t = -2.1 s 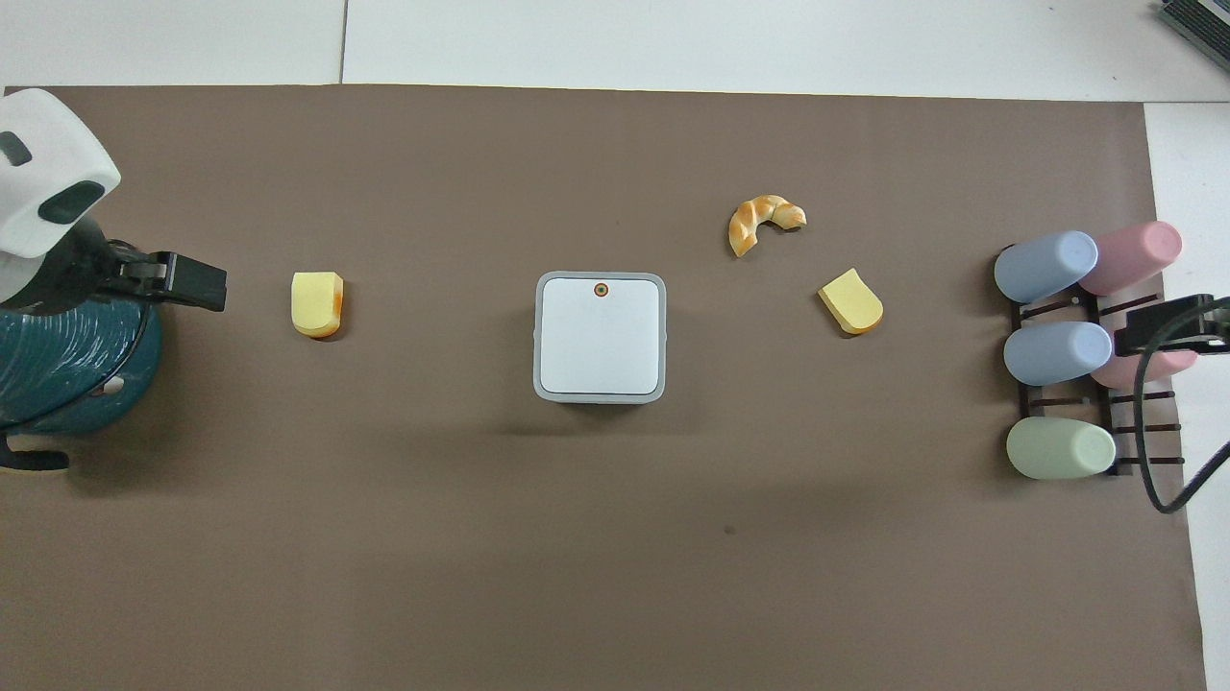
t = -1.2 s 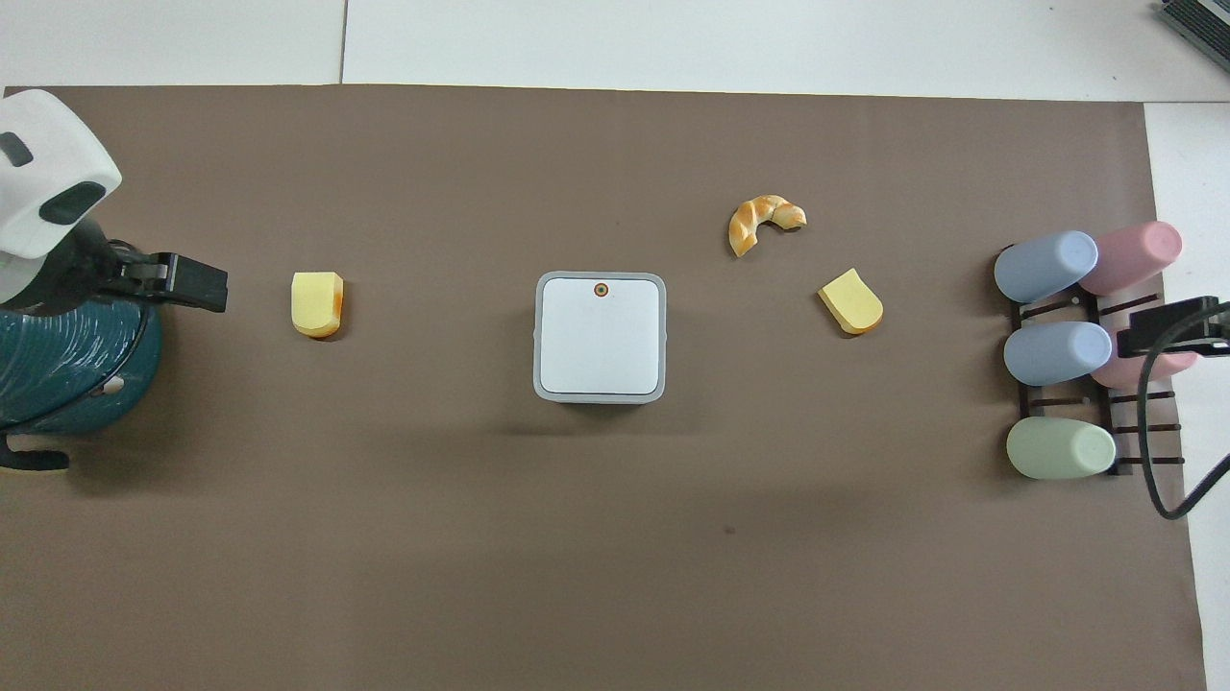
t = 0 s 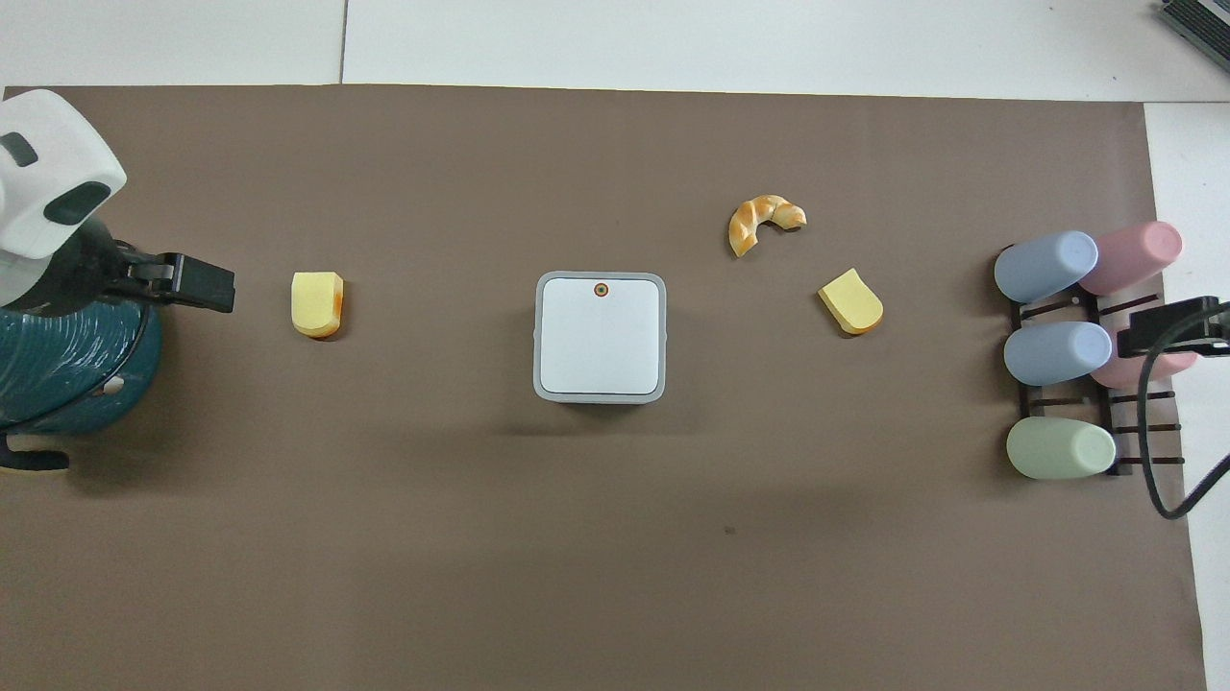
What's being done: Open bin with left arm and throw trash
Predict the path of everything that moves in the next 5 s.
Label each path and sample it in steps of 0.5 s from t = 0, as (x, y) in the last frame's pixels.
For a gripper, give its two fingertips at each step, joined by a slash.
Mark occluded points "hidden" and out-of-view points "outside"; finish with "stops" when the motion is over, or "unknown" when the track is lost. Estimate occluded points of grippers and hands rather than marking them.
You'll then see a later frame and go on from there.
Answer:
robot's left gripper: (219, 296)/(112, 290) (226, 296)/(120, 290) (294, 305)/(193, 295) (421, 293)/(375, 296) (485, 266)/(484, 267) (552, 270)/(551, 270) (585, 277)/(584, 278) (596, 280)/(596, 280) (597, 279)/(597, 280) (582, 281)/(581, 281) (556, 329)/(555, 329)
robot's right gripper: outside/(1126, 344) outside/(1126, 344) outside/(1126, 344) outside/(1126, 344) outside/(1126, 344) outside/(1126, 344) outside/(1126, 344) outside/(1126, 344) outside/(1126, 344) outside/(1126, 344) (1184, 322)/(1078, 321)

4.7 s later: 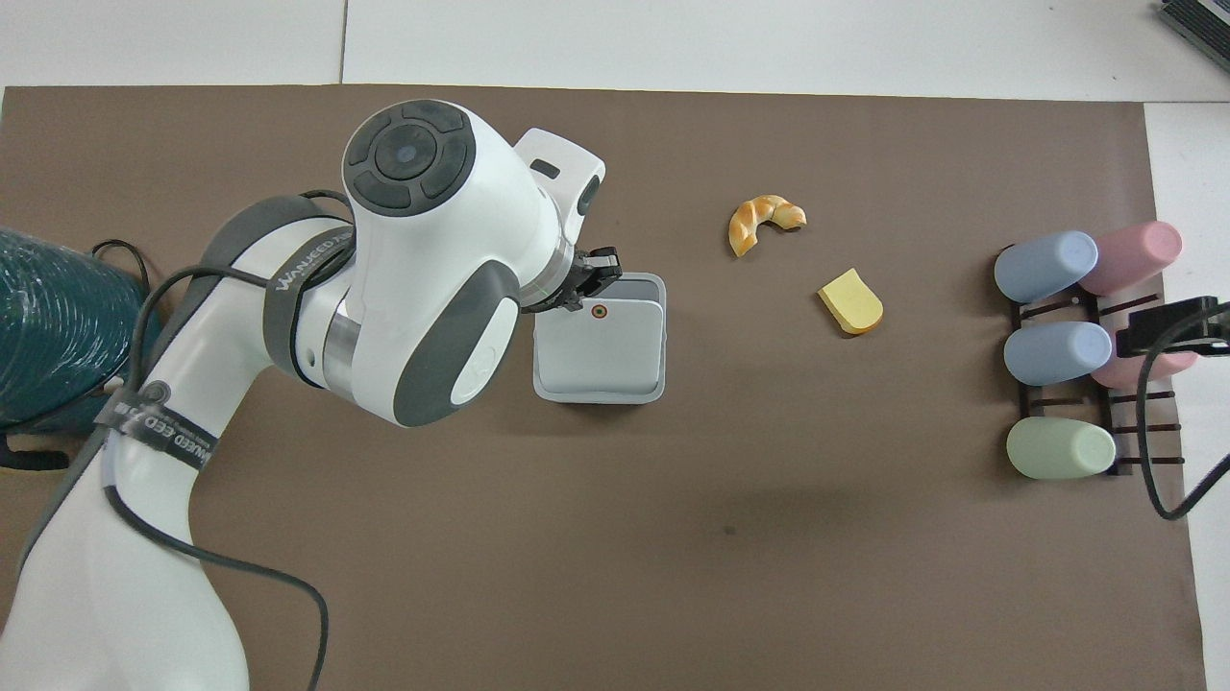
white bin lid: (600, 347) (600, 368) (600, 376) stops
yellow bread slice: (851, 301) (851, 301) (851, 301) (851, 301) (851, 301) (850, 301) (808, 271) (692, 285) (621, 307) (603, 321) (593, 328)
robot's left gripper: (573, 295)/(572, 295) (530, 333)/(529, 333) (303, 279)/(302, 279) (174, 266)/(173, 267) (185, 280)/(143, 282) (222, 271)/(117, 275) (219, 267)/(113, 267) (218, 263)/(114, 262) (283, 253)/(199, 252) (318, 272)/(246, 271) (340, 291)/(273, 290)
robot's right gripper: outside/(1125, 344) (1101, 301)/(1004, 306) (981, 270)/(911, 301) (894, 279)/(837, 313) (874, 289)/(829, 320) (853, 300)/(847, 303) (810, 275)/(805, 275) (691, 276)/(686, 274) (611, 312)/(606, 310) (628, 330)/(594, 314) (640, 334)/(587, 308)

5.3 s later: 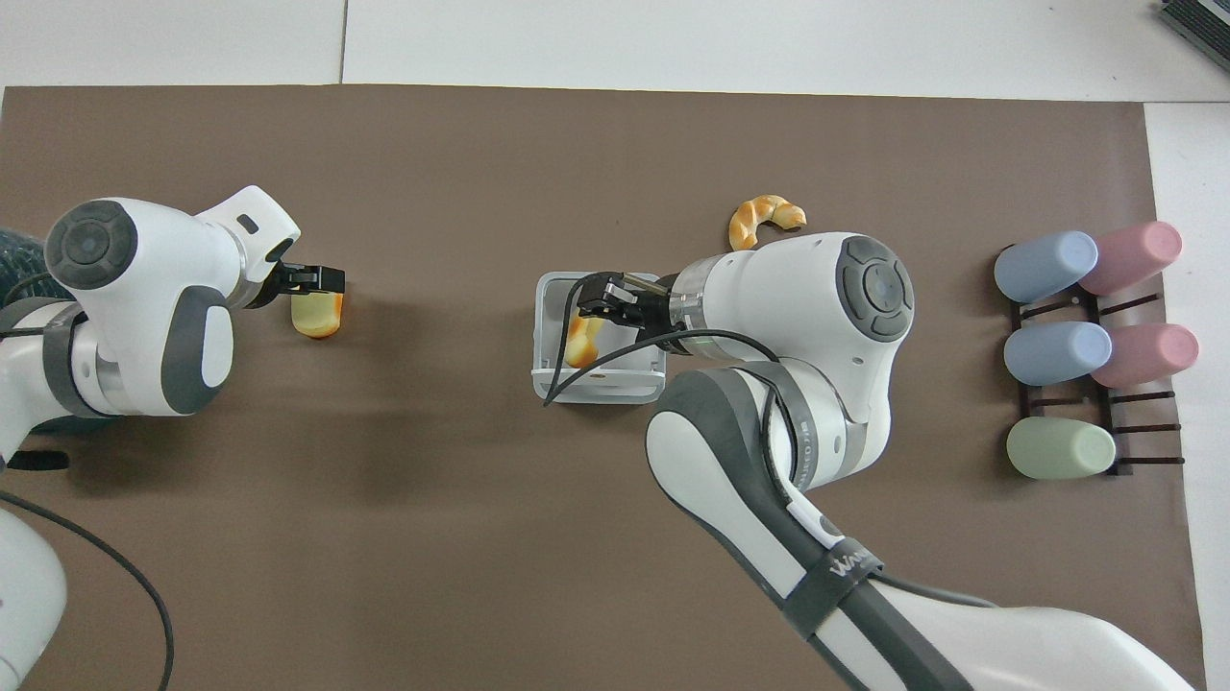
yellow bread slice: (586, 336) (627, 367) stops
yellow bread slice: (317, 303) (317, 288) (330, 266) (430, 281) (567, 324) (598, 333) (615, 336) (594, 336) stops
croissant: (765, 221) (765, 221) (765, 221) (765, 221) (765, 221) (765, 221) (769, 221) (786, 211) (728, 236) (633, 279) (596, 316)
robot's left gripper: (340, 293)/(283, 291) (307, 265)/(298, 265) (336, 243)/(328, 243) (483, 272)/(476, 274) (571, 302)/(564, 304) (604, 312)/(576, 321) (613, 311)/(539, 335) (609, 309)/(533, 333) (493, 239)/(410, 270) (272, 234)/(170, 251) (173, 275)/(49, 292)
robot's right gripper: (652, 322)/(588, 292) (773, 232)/(705, 219) (825, 216)/(759, 207) (807, 226)/(756, 189) (789, 247)/(746, 204) (777, 240)/(752, 215) (763, 212)/(761, 211) (788, 202)/(786, 200) (775, 212)/(773, 211) (637, 262)/(635, 260) (591, 309)/(589, 307)

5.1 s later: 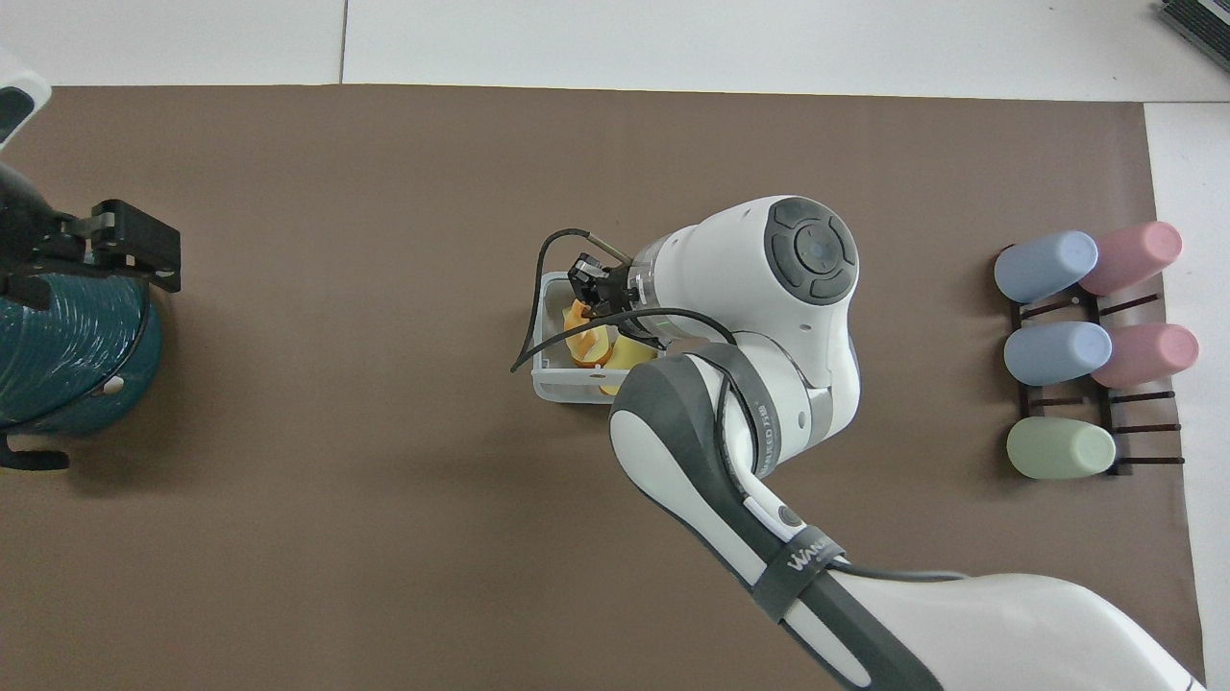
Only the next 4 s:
croissant: (592, 322) (594, 330) (567, 329) stops
robot's left gripper: (156, 276)/(29, 294) (113, 285)/outside (148, 297)/(30, 307) (152, 291)/(34, 303) (164, 292)/(48, 298) stops
robot's right gripper: (593, 313)/(591, 311) (610, 333)/(581, 312) (677, 296)/(613, 256) (850, 225)/(776, 202) (996, 237)/(908, 221) (1129, 279)/(1027, 268) outside/(1127, 321) (1208, 354)/(1100, 343) (1198, 344)/(1090, 334)

